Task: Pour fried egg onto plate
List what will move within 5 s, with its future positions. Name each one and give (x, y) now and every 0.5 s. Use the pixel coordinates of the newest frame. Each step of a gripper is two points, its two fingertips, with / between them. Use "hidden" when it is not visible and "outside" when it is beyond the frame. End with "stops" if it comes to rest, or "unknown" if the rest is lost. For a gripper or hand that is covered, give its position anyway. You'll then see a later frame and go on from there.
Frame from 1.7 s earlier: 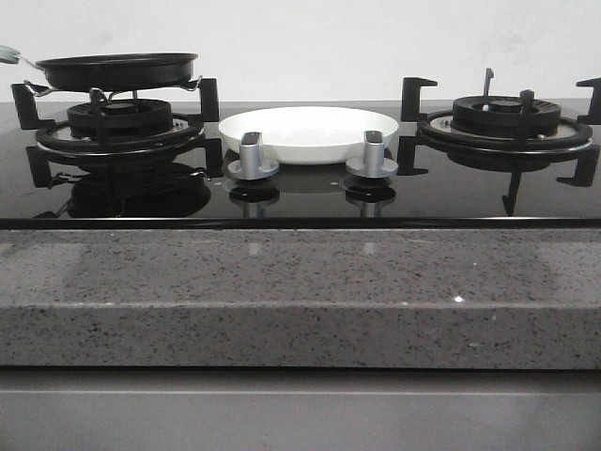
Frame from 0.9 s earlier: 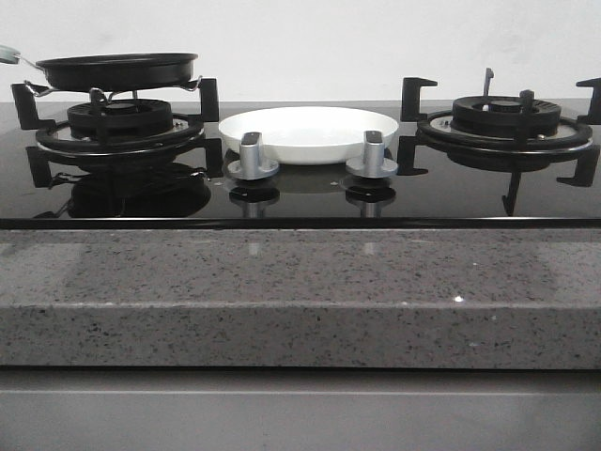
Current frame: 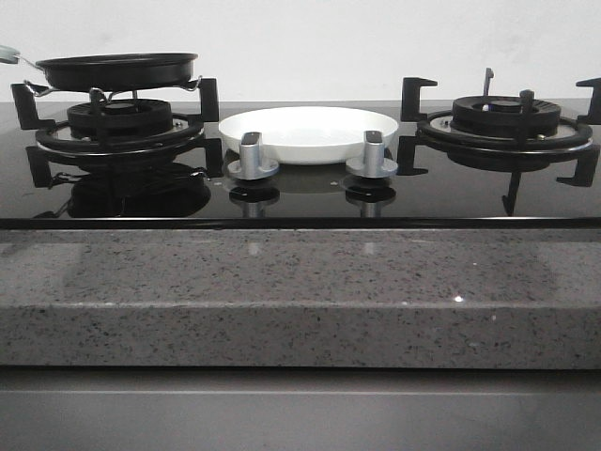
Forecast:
white plate: (308, 133) (308, 133) (308, 133) (308, 133) (308, 133) (308, 133) (308, 133) (308, 133) (308, 133) (306, 134) (299, 100)
robot's right gripper: outside outside outside outside outside outside outside (409, 58)/(445, 64) (389, 104)/(421, 110) (381, 125)/(405, 131) (384, 116)/(387, 117)

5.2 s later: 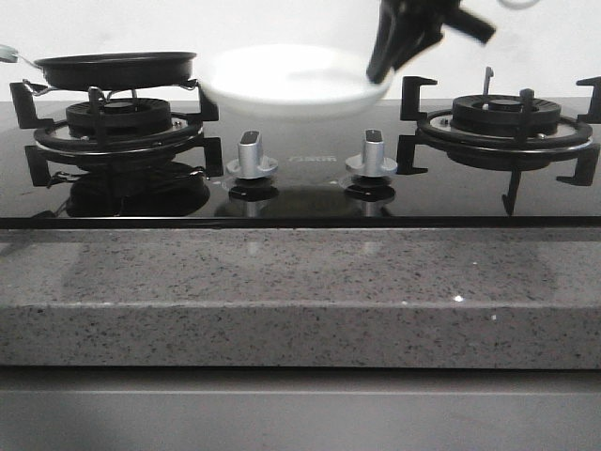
white plate: (296, 82) (300, 98) (304, 114) stops
robot's right gripper: (384, 77)/(386, 78) (410, 3)/(413, 5) (417, 96)/(420, 97) stops

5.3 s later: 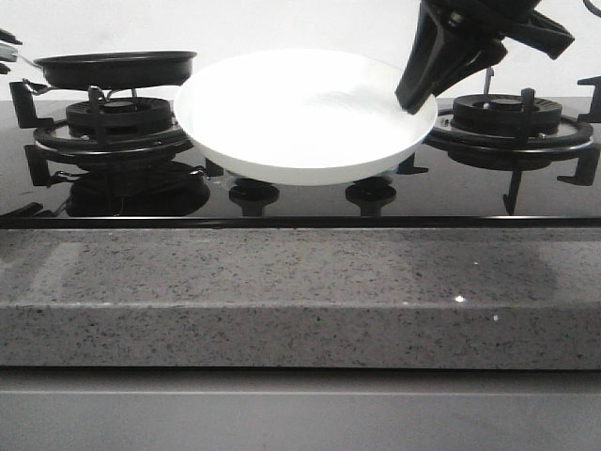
white plate: (305, 116) (306, 117) (306, 117) (306, 117) (306, 118) (307, 121) (309, 130) stops
black frying pan: (115, 71) (141, 48) (167, 26) (193, 3) (272, 4) (273, 2) (240, 2) (133, 9) (115, 40) (105, 63) (107, 71)
fried egg: hidden hidden hidden (193, 3) (256, 10) (267, 38) (254, 150) stops

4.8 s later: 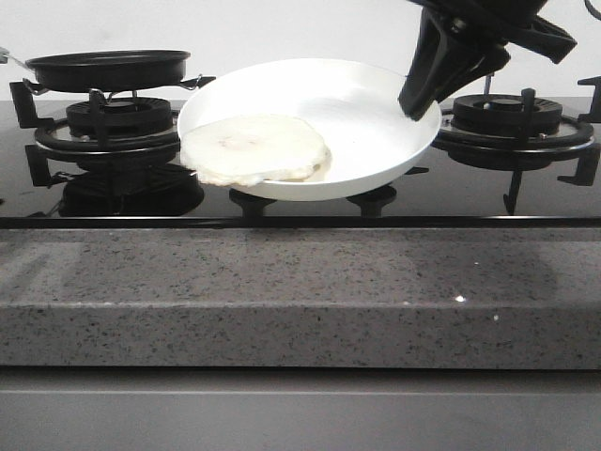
white plate: (309, 130) (309, 130) (305, 111) (297, 74) (289, 37) (301, 63) (310, 111) (309, 133) stops
fried egg: (254, 150) (254, 150) (251, 128) (243, 87) (236, 45) (248, 66) (259, 109) (260, 129) stops
robot's right gripper: (418, 98)/(421, 99) (418, 98)/(421, 99) (418, 98)/(421, 99) (418, 98)/(421, 99) (410, 62)/(413, 63) (397, 23)/(400, 24) (396, 104)/(405, 109) (386, 61)/(415, 77) outside outside outside

